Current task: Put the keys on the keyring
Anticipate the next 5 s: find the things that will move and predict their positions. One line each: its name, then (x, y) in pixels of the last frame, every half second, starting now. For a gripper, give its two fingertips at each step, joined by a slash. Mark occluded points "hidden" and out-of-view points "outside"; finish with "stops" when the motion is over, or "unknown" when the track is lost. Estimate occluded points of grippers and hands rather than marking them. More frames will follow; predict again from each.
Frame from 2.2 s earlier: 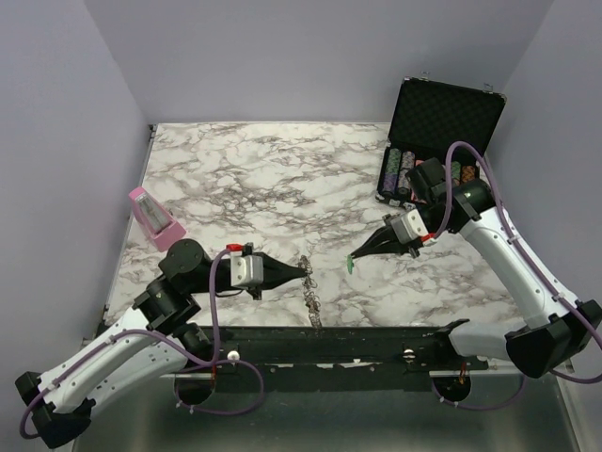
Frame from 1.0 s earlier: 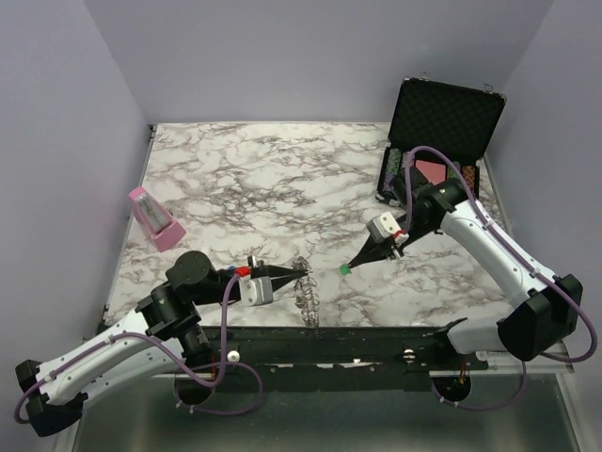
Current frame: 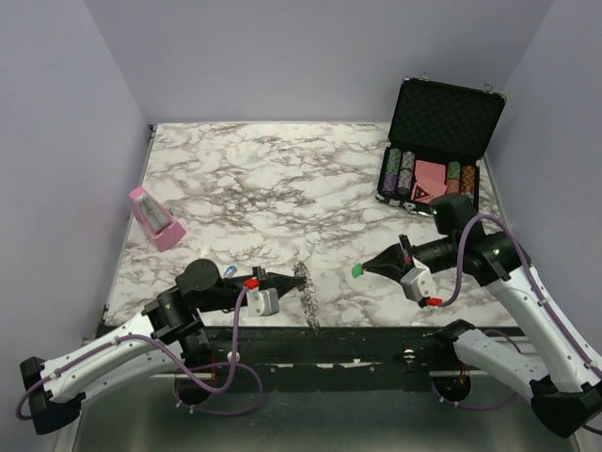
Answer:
metal keyring holder with wire rings: (307, 295) (307, 292) (305, 293) (302, 295) (298, 294) (295, 292) (288, 292) (282, 293) stops
key with green tag: (358, 270) (360, 272) (354, 267) (354, 264) (360, 264) (367, 264) (379, 264) (376, 259) (371, 255) stops
robot's left gripper: (307, 281)/(307, 281) (306, 280)/(306, 280) (305, 280)/(305, 280) (303, 279)/(303, 279) (302, 279)/(302, 279) (297, 276)/(297, 276) (284, 279)/(284, 279) (276, 280)/(276, 280) stops
robot's right gripper: (363, 267)/(363, 267) (364, 270)/(364, 270) (358, 262)/(358, 262) (352, 251)/(352, 251) (348, 239)/(348, 239) (360, 252)/(360, 252) (391, 266)/(391, 266) (371, 255)/(371, 255) (366, 253)/(366, 253) (364, 253)/(365, 252) (362, 250)/(364, 249)

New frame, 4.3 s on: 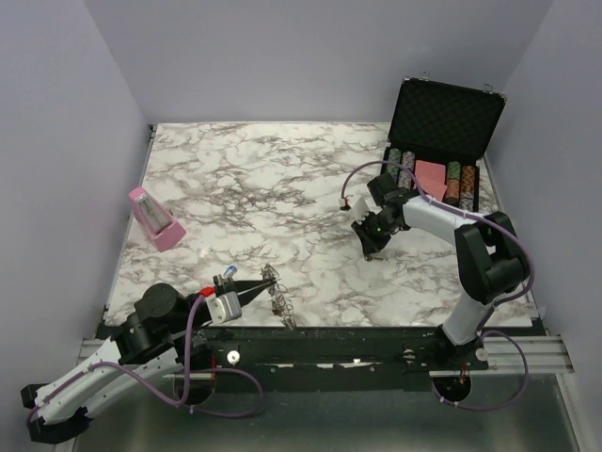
key with green tag: (371, 254) (371, 253) (371, 253) (372, 252) (372, 252) (372, 252) (369, 248) (365, 242) stops
robot's right gripper: (365, 254)/(365, 253) (362, 251)/(364, 250) (362, 250)/(364, 248) (362, 248)/(364, 245) (362, 247)/(363, 246) (362, 246)/(362, 246) (359, 243)/(359, 243) (356, 234)/(356, 234) stops

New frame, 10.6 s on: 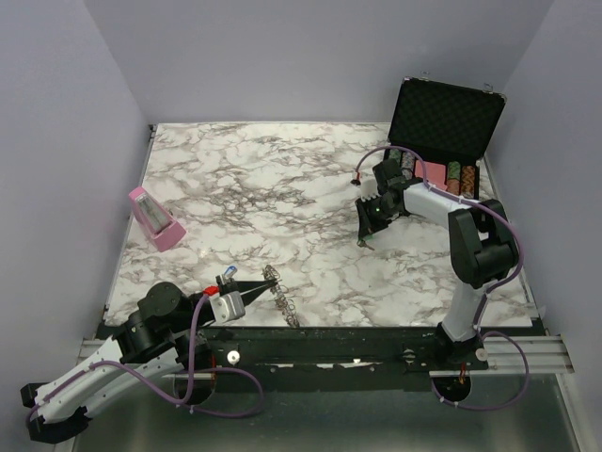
metal keyring holder with wire rings: (281, 296) (281, 296) (281, 296) (280, 288) (287, 289) (298, 283) (289, 283) (279, 284) stops
key with green tag: (366, 240) (362, 237) (348, 227) (348, 218) (356, 250) (354, 251) (381, 251) (396, 249) (381, 255) stops
robot's left gripper: (278, 282)/(278, 282) (278, 282)/(278, 282) (277, 282)/(277, 282) (276, 273)/(276, 273) (286, 270)/(286, 270) (301, 266)/(301, 266) (286, 267)/(286, 267) (278, 270)/(278, 270) stops
robot's right gripper: (360, 237)/(361, 236) (360, 236)/(360, 236) (354, 223)/(354, 223) (353, 212)/(353, 212) (358, 242)/(358, 242) (355, 247)/(355, 247) (383, 239)/(383, 239) (398, 257)/(398, 257) (381, 246)/(381, 246) stops

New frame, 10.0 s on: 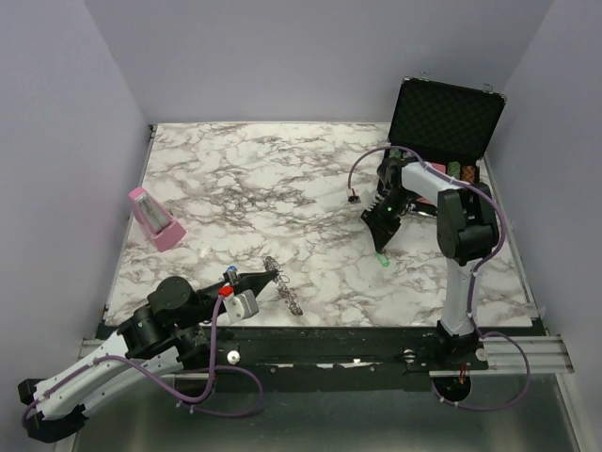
key with green tag: (383, 258) (383, 258) (384, 257) (380, 254) (372, 248) (366, 247) (364, 247) (362, 248) (359, 250) stops
robot's right gripper: (377, 251)/(379, 249) (376, 251)/(377, 250) (379, 250)/(379, 250) (375, 249)/(375, 249) (369, 246)/(369, 246) (365, 240)/(365, 240) (362, 236)/(362, 236) (358, 241)/(358, 241) stops

